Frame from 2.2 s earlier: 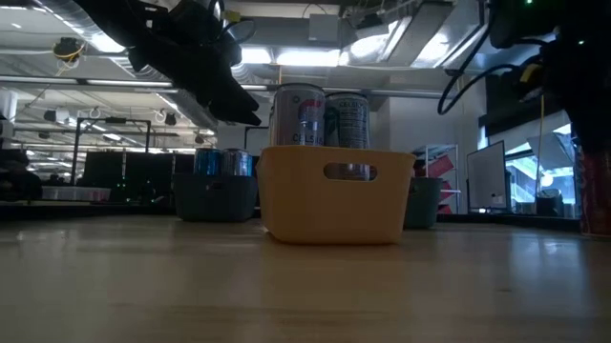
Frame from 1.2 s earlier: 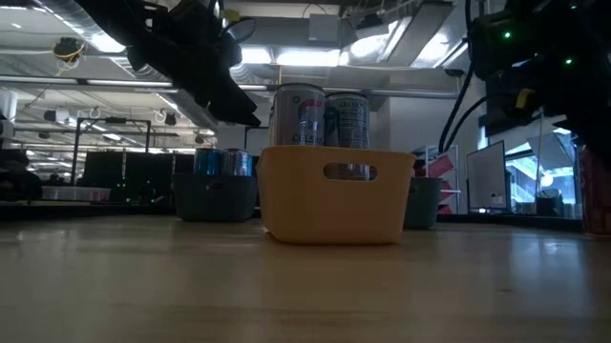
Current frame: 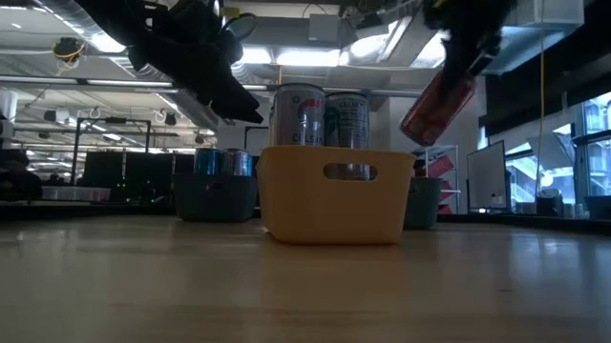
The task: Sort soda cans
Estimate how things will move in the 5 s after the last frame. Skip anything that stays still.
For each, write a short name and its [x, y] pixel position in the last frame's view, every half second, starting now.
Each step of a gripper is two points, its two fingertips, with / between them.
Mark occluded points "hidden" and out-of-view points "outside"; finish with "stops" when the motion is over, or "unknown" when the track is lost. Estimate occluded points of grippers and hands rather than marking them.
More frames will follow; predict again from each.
red soda can: [437, 108] [423, 152] [420, 178] [420, 181] [419, 184] stops
robot's right gripper: [443, 93]/[452, 94] [423, 139]/[429, 137] [421, 164]/[427, 160] [416, 173]/[424, 167] [423, 157]/[430, 152] [473, 94]/[475, 102] [593, 46]/[570, 70] outside outside outside outside

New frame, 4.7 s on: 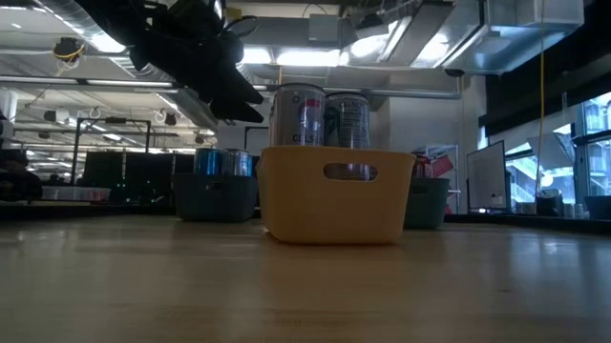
red soda can: hidden hidden hidden hidden hidden hidden [425, 110] [396, 128] [394, 144] [398, 158] [400, 170]
robot's right gripper: outside outside outside outside outside [592, 83]/[567, 91] [437, 111]/[441, 106] [400, 126]/[408, 122] [399, 146]/[405, 140] [408, 161]/[413, 154] [408, 173]/[412, 166]

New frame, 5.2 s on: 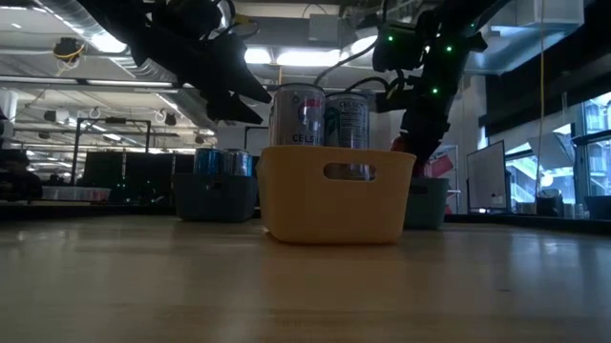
red soda can: [400, 173] [394, 186] [394, 186] [394, 186] [394, 186] [395, 186] [401, 186] [412, 187] stops
green plastic basket: [410, 203] [407, 203] [407, 203] [407, 203] [407, 203] [408, 203] [417, 204] [432, 204] stops
robot's right gripper: [407, 180]/[411, 172] [402, 182]/[406, 172] [418, 149]/[416, 143] [421, 186]/[417, 176] [428, 189]/[423, 184] [427, 187]/[425, 186] [442, 188]/[442, 188] [460, 188]/[460, 188] [464, 189]/[464, 189] [469, 180]/[464, 177] [461, 134]/[456, 135]

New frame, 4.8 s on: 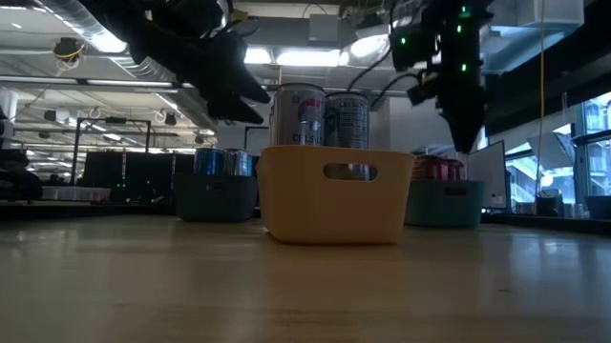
yellow plastic basket: [335, 194] [335, 194] [335, 194] [334, 194] [332, 195] [324, 197] [317, 198] [311, 198] [301, 199] stops
robot's left gripper: [263, 120]/[268, 101] [244, 137]/[240, 117] [222, 154]/[217, 124] [238, 186]/[249, 171] [237, 207]/[260, 200] [246, 192]/[271, 186] [246, 190]/[269, 184] [224, 168]/[244, 157] [223, 166]/[244, 154] stops
robot's right gripper: [464, 153]/[459, 150] [430, 118]/[421, 123] [454, 142]/[444, 148] [381, 153]/[380, 154] [326, 184]/[326, 184] [315, 190]/[315, 190] [315, 196]/[315, 196] [307, 187]/[307, 187] [291, 200]/[291, 200] [284, 193]/[284, 192] [289, 176]/[290, 176]

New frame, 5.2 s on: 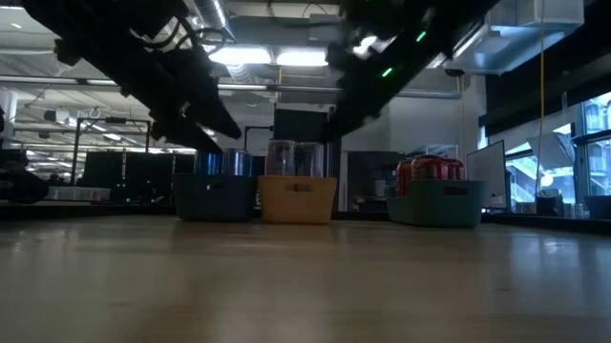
red soda can: [430, 189] [430, 189] [430, 189] [422, 188] [415, 188] [403, 187] [384, 187] [366, 187] [353, 186] stops
red soda can: [411, 189] [411, 189] [411, 189] [407, 189] [402, 189] [393, 189] [377, 189] [361, 189] [349, 189] [344, 189] [344, 189]
green plastic basket: [435, 203] [435, 203] [435, 203] [431, 203] [426, 203] [416, 203] [399, 202] [382, 202] [368, 201] stops
robot's left gripper: [221, 151]/[240, 137] [168, 154]/[189, 142] [132, 166]/[157, 162] [133, 165]/[156, 162] [134, 164]/[157, 161] [134, 163]/[157, 162] [135, 162]/[157, 161] [137, 159]/[157, 161] [138, 159]/[157, 162] [138, 159]/[156, 162] [170, 122]/[181, 113]
robot's right gripper: [317, 143]/[317, 143] [448, 127]/[448, 127] [495, 163]/[495, 162] [490, 183]/[491, 183] [474, 189]/[475, 189] [450, 195]/[450, 195] [426, 201]/[426, 201] [413, 201]/[413, 201] [395, 201]/[396, 201] [395, 198]/[395, 198] [407, 127]/[407, 128]

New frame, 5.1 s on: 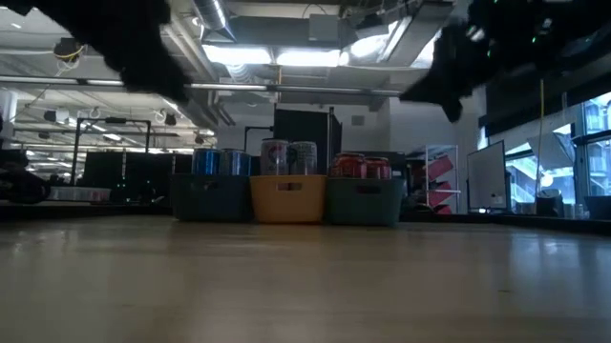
robot's left gripper: [186, 105]/[189, 92] [199, 49]/[198, 47] [176, 58]/[176, 58] [158, 68]/[157, 66] [147, 65]/[146, 64] [150, 76]/[148, 74] stops
robot's right gripper: [400, 101]/[400, 101] [410, 52]/[410, 53] [435, 80]/[435, 81] [446, 86]/[446, 86] [452, 98]/[452, 98] [456, 121]/[456, 121] [472, 113]/[472, 114] [498, 82]/[498, 82] [492, 87]/[491, 88] stops

